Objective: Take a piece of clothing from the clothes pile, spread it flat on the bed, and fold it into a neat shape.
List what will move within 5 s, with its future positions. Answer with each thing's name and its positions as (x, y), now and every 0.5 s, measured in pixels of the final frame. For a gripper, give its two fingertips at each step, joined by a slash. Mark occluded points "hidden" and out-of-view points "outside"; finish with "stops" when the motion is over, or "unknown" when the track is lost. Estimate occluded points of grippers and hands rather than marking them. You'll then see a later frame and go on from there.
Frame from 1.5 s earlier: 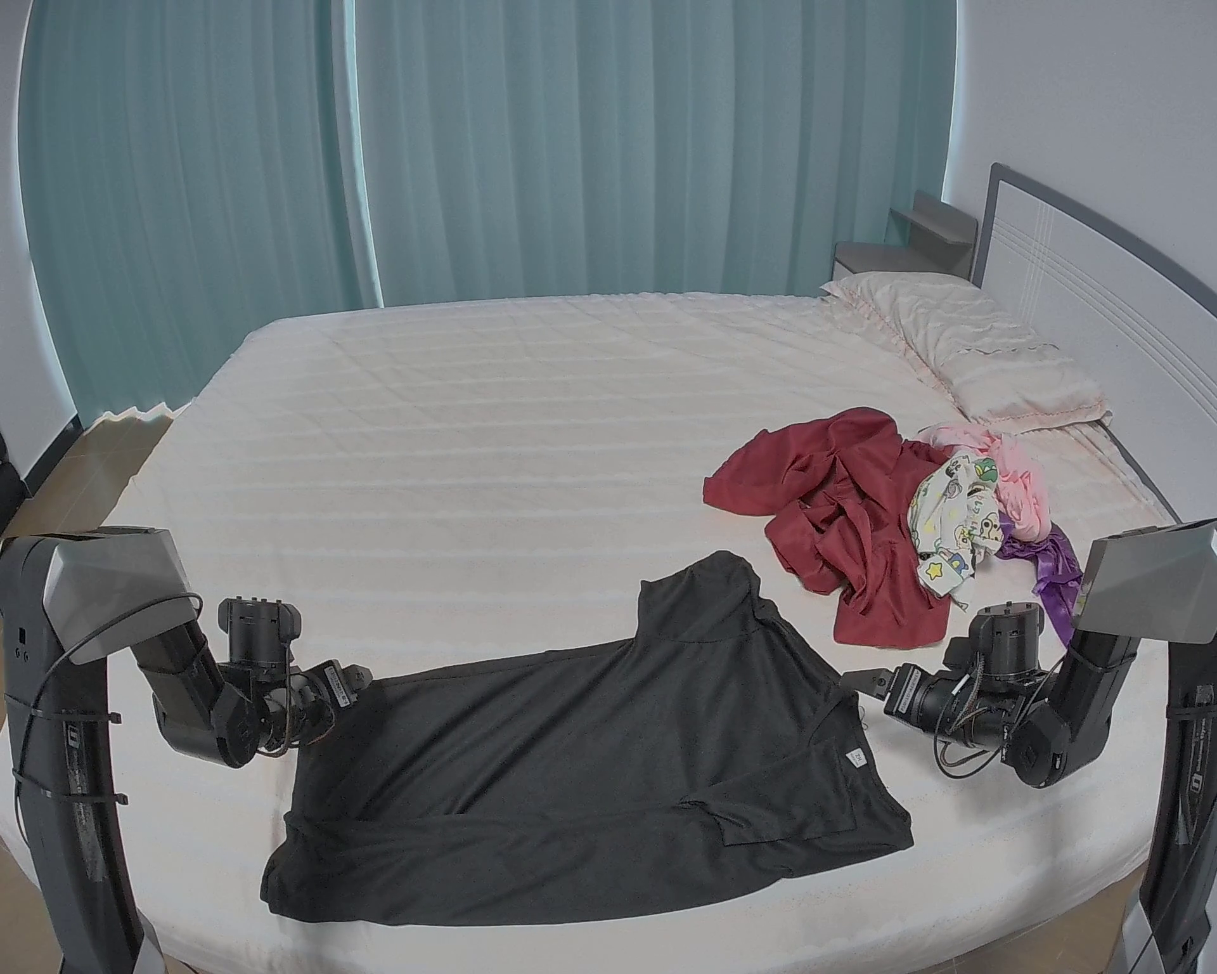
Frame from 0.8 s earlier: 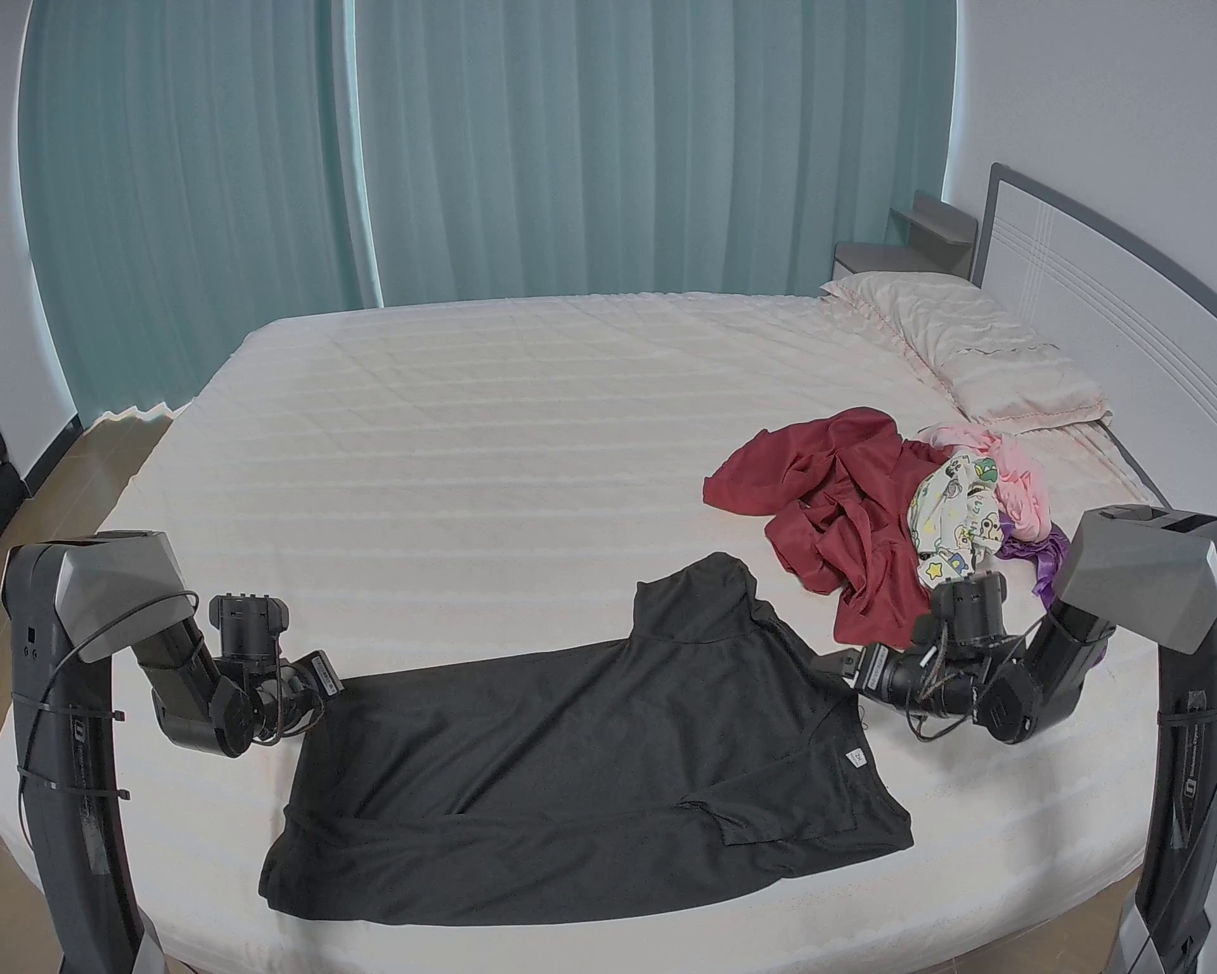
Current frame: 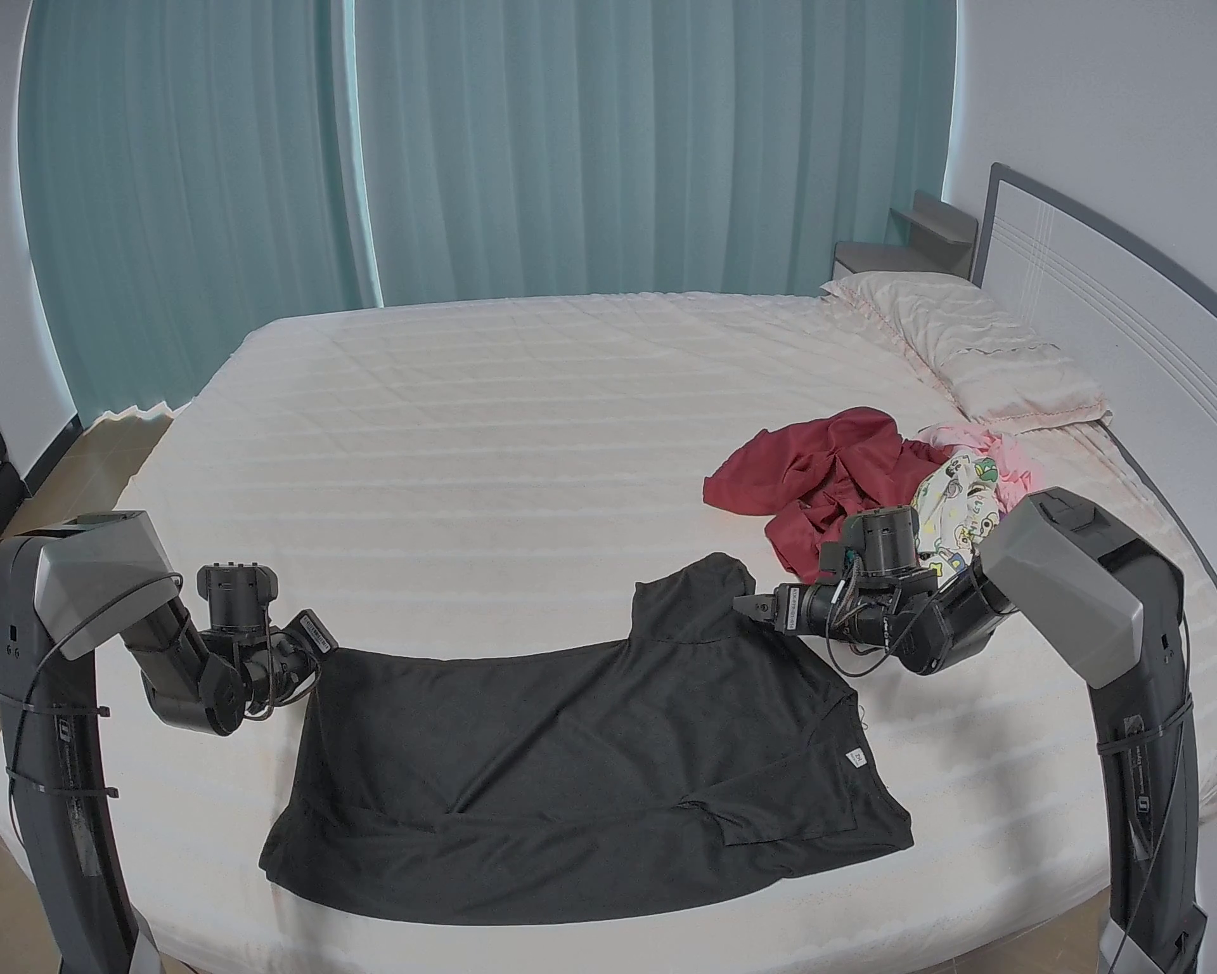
black T-shirt: (599, 767) (601, 756) (602, 746) (604, 735) (602, 750) (596, 774) (593, 789) stops
robot's left gripper: (320, 648)/(323, 645) (322, 649)/(325, 646) (313, 646)/(316, 643) (304, 639)/(307, 636) (300, 642)/(304, 639) (294, 669)/(299, 667) (299, 737)/(303, 736) (284, 784)/(350, 778) (258, 761)/(324, 733) (300, 757)/(348, 707) (311, 772)/(359, 723)
robot's right gripper: (740, 600)/(804, 601) (717, 587)/(779, 586) (770, 557)/(773, 557) (790, 547)/(793, 548) (799, 572)/(802, 572) (822, 614)/(826, 614) (833, 698)/(837, 697) (809, 735)/(861, 727) (812, 679)/(881, 691) (767, 686)/(832, 710) (769, 687)/(832, 709)

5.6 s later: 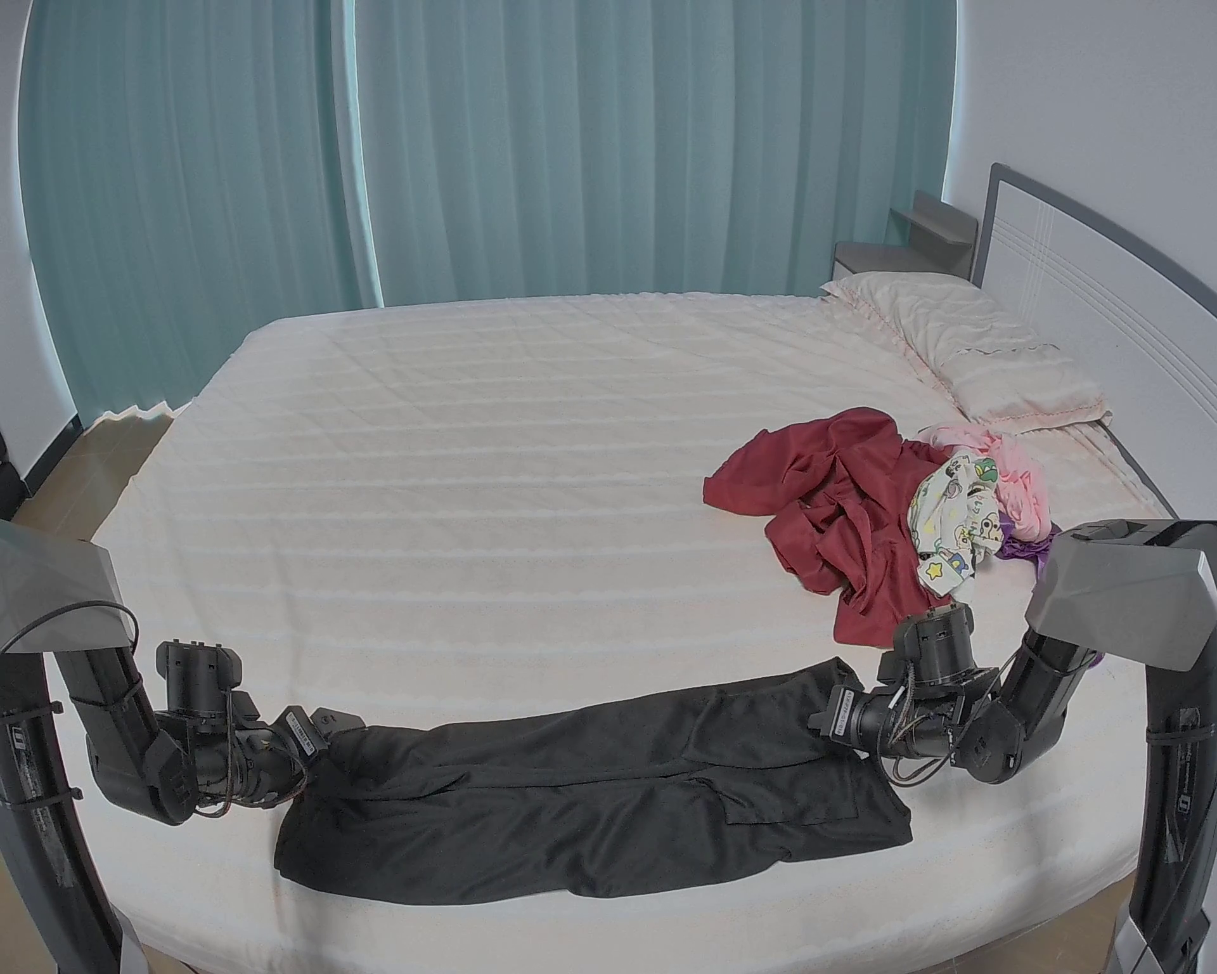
black T-shirt: (593, 793) (593, 793) (594, 785) (595, 746) (596, 729) (597, 715) stops
robot's right gripper: (813, 719)/(816, 720) (812, 717)/(832, 724) (809, 682)/(873, 707) (807, 678)/(872, 705) (776, 687)/(835, 730) (756, 694)/(815, 738) (744, 702)/(806, 745) (740, 701)/(801, 743) (773, 722)/(779, 726) (781, 728)/(784, 730) (783, 727)/(787, 729)

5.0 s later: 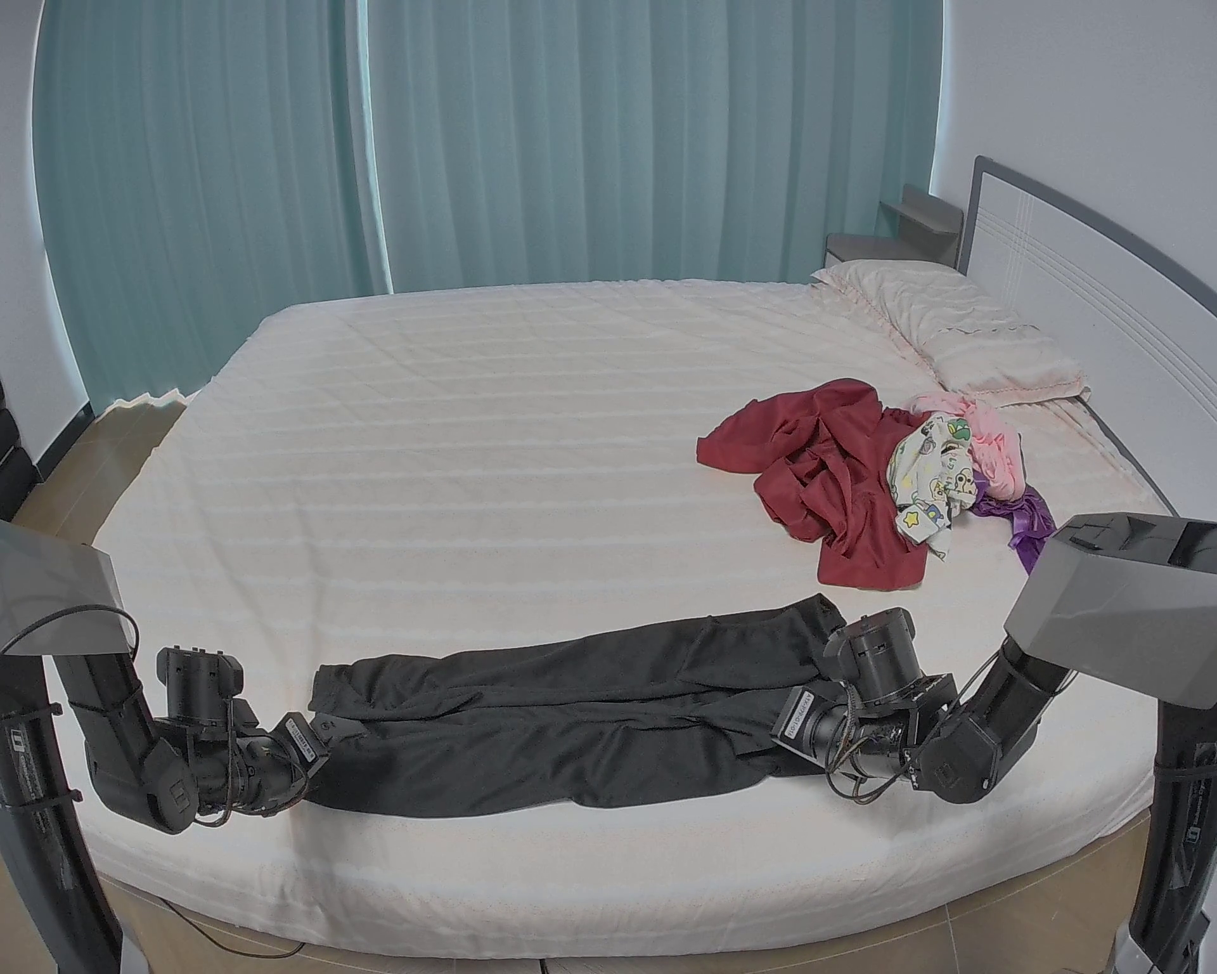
robot's left gripper: (311, 782)/(360, 731) (311, 782)/(359, 731) (311, 782)/(360, 730) (311, 781)/(359, 730) (311, 781)/(359, 730) (298, 771)/(352, 728) (286, 789)/(348, 759) (314, 793)/(322, 790) (307, 814)/(311, 813) (268, 800)/(335, 778) (282, 744)/(336, 705)
robot's right gripper: (783, 727)/(787, 729) (776, 746)/(811, 759) (781, 710)/(852, 744) (787, 686)/(851, 722) (830, 713)/(834, 715) (803, 695)/(866, 730) (806, 693)/(871, 726) (805, 695)/(870, 727) (805, 697)/(870, 729) (813, 691)/(880, 721) (814, 686)/(882, 716)

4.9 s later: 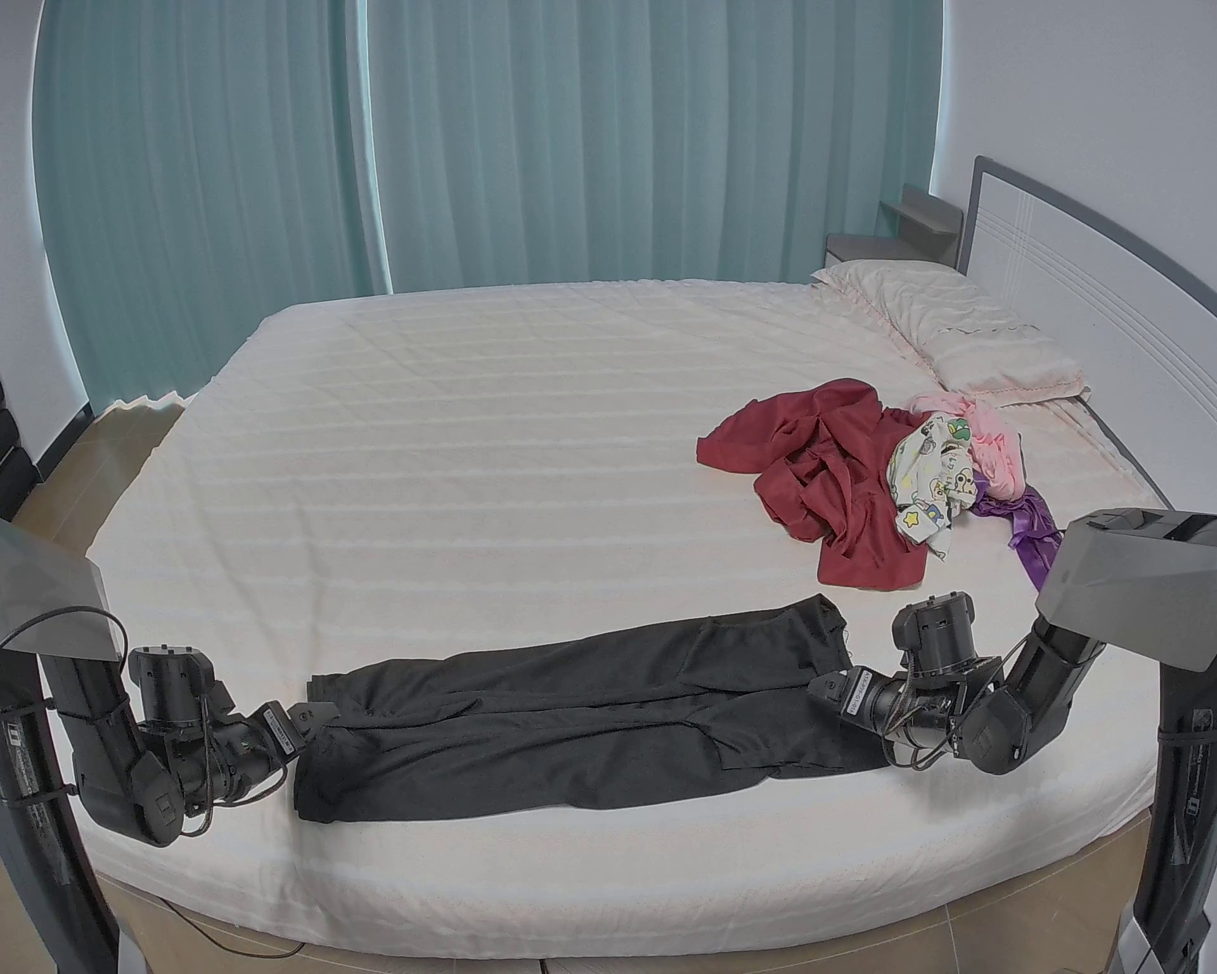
robot's left gripper: (279, 752)/(333, 712) (297, 744)/(353, 707) (307, 752)/(362, 718) (325, 740)/(328, 738) (316, 742)/(319, 740) (310, 738)/(313, 735) (311, 738)/(314, 735) (311, 738)/(314, 735) (311, 737)/(314, 734) (309, 741)/(312, 739) (287, 761)/(340, 723)
robot's right gripper: (815, 685)/(882, 715) (807, 686)/(875, 717) (805, 687)/(872, 717) (804, 687)/(872, 717) (806, 691)/(873, 720) (816, 678)/(880, 709) (801, 681)/(862, 696) (797, 693)/(852, 705) (835, 691)/(839, 692) (842, 675)/(846, 676) (828, 675)/(849, 681)

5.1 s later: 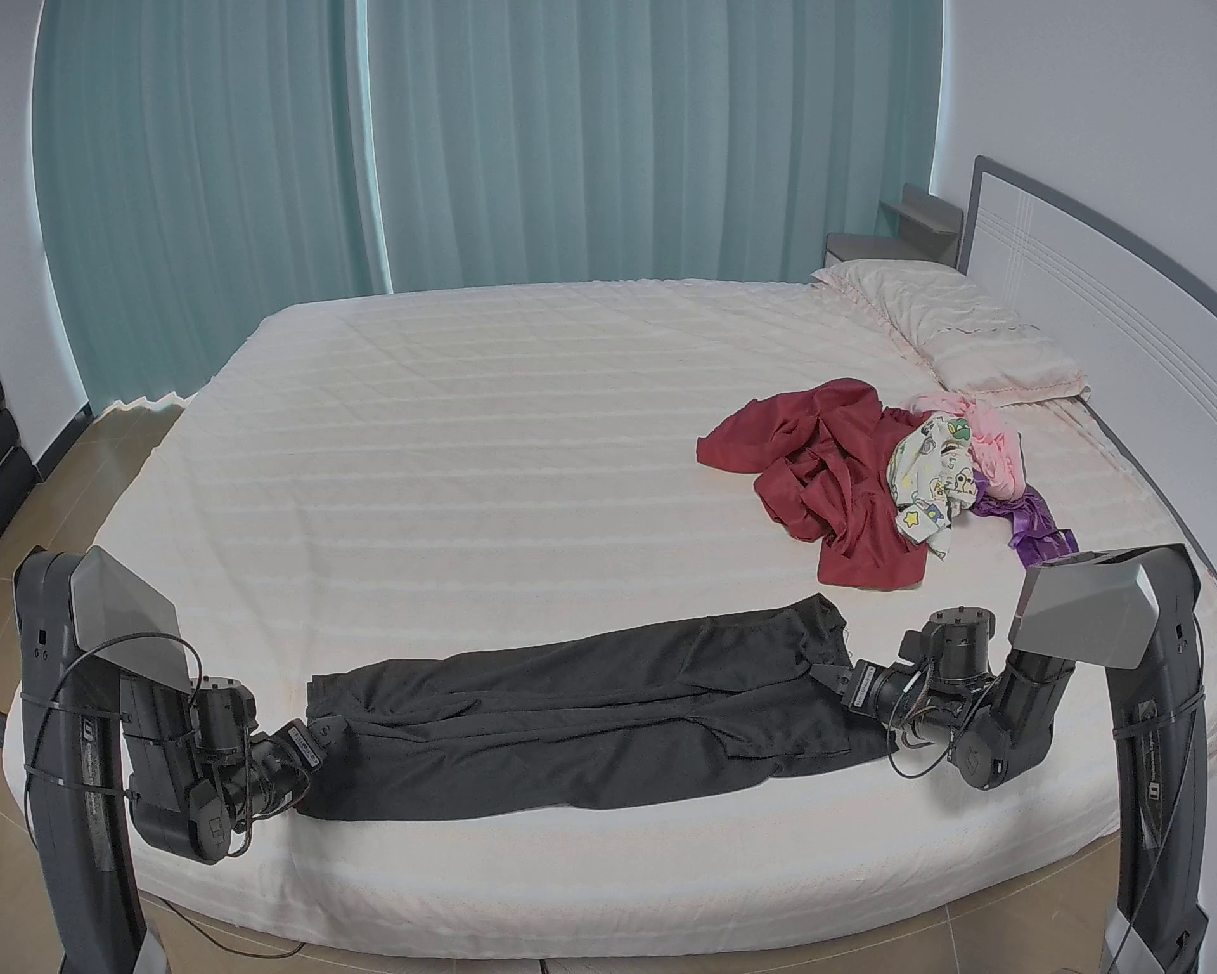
black T-shirt: (593, 717) (593, 717) (592, 741) (590, 781) stops
robot's left gripper: (287, 761)/(340, 723) (270, 720)/(313, 670) (264, 697)/(302, 642) (289, 718)/(334, 669) (292, 747)/(348, 712) (285, 756)/(345, 726) (299, 735)/(302, 733) (287, 732)/(298, 725) (286, 744)/(331, 699) stops
robot's right gripper: (816, 667)/(859, 681) (837, 630)/(887, 662) (839, 629)/(888, 662) (836, 633)/(886, 666) (834, 639)/(884, 671) (833, 641)/(884, 672) (834, 641)/(884, 672) (833, 642)/(884, 674) (792, 655)/(847, 682) (763, 682)/(821, 698) (812, 702)/(815, 703)

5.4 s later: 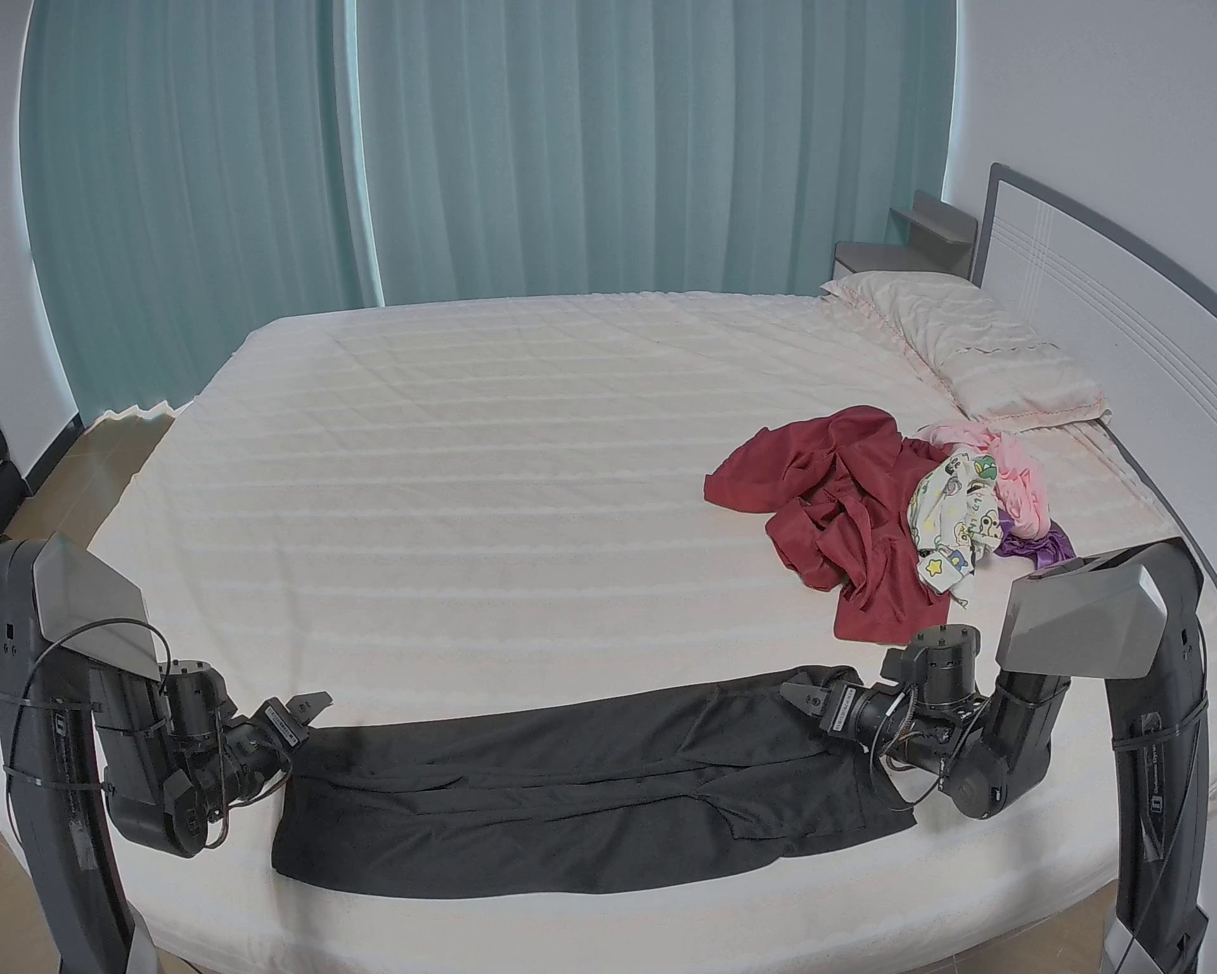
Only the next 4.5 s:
robot's left gripper: (283, 746)/(327, 699) (264, 767)/(318, 734) (226, 767)/(282, 736) (210, 779)/(272, 755) (232, 774)/(236, 772) (209, 766)/(212, 765) (195, 762)/(198, 760) (226, 726)/(229, 724) (288, 751)/(291, 748) (267, 777)/(324, 755)

